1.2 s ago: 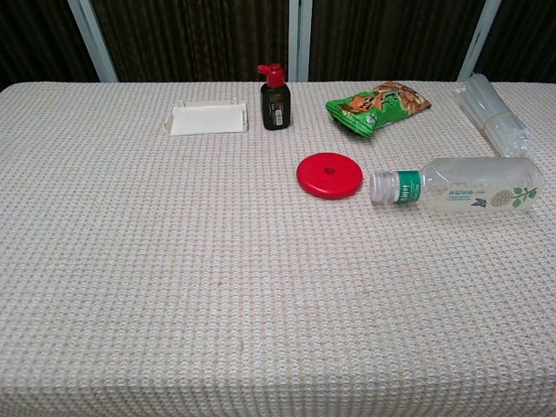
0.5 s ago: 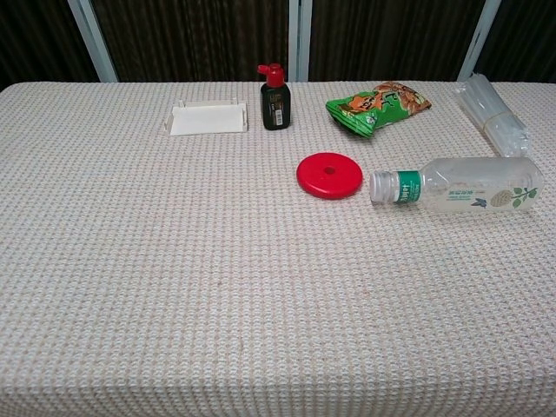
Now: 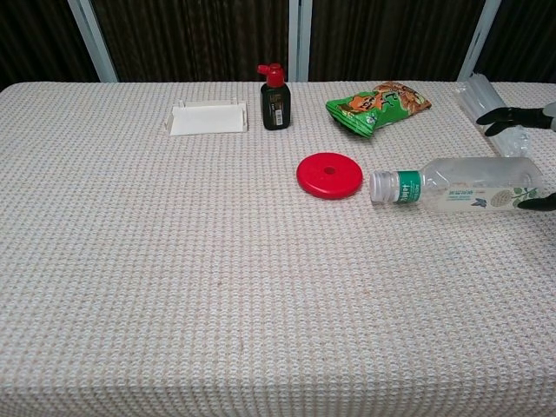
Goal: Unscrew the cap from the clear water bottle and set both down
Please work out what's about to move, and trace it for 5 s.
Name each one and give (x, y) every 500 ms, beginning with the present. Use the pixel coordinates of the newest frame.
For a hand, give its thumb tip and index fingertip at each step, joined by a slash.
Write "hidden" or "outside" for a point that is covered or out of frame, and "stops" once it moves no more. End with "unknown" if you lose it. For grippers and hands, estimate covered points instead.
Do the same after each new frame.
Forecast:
clear plastic bottle with green label: (463, 185) (463, 185) (455, 176) (416, 137) (332, 110) (280, 107) (272, 104) (264, 109) (268, 102) (266, 107) (269, 104)
white bottle cap: (377, 187) (377, 187) (368, 175) (329, 108) (244, 49) (181, 40) (171, 37) (162, 45) (167, 36) (165, 42) (168, 38)
left robot hand: outside outside outside outside (63, 75)/(75, 0) (149, 70)/(165, 0) (165, 66)/(178, 0) (169, 57)/(174, 0) (159, 66)/(175, 0) (161, 64)/(174, 0) (157, 68)/(174, 0)
right robot hand: (519, 205)/(477, 122) (475, 211)/(440, 149) (465, 191)/(440, 150) (430, 156)/(411, 106) (355, 136)/(340, 77) (308, 133)/(290, 71) (301, 130)/(284, 69) (293, 134)/(275, 74) (297, 127)/(281, 67) (295, 132)/(278, 72) (298, 129)/(282, 68)

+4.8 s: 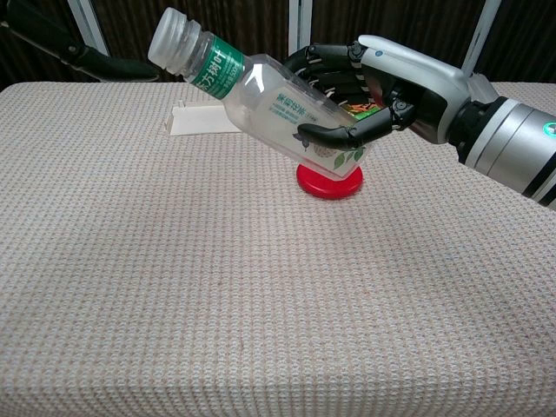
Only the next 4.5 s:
clear plastic bottle with green label: (269, 104) (268, 102) (267, 99) (264, 100) (267, 99) (281, 96) (353, 107) (411, 130) (423, 186) (425, 192)
white bottle cap: (169, 40) (167, 35) (163, 29) (156, 27) (148, 21) (133, 17) (100, 85) (111, 189) (122, 207) (122, 207)
left robot hand: (157, 74)/(174, 0) (156, 59)/(175, 0) (159, 58)/(179, 1) (160, 60)/(181, 8) (154, 52)/(164, 3) (142, 44)/(150, 12) (104, 109)/(120, 74) (94, 198)/(124, 163) (65, 179)/(102, 111) outside
right robot hand: (298, 129)/(282, 70) (297, 128)/(281, 67) (295, 125)/(280, 65) (292, 126)/(277, 66) (295, 125)/(280, 65) (307, 122)/(290, 61) (378, 128)/(358, 71) (430, 148)/(404, 96) (458, 195)/(424, 145) (534, 164)/(500, 85)

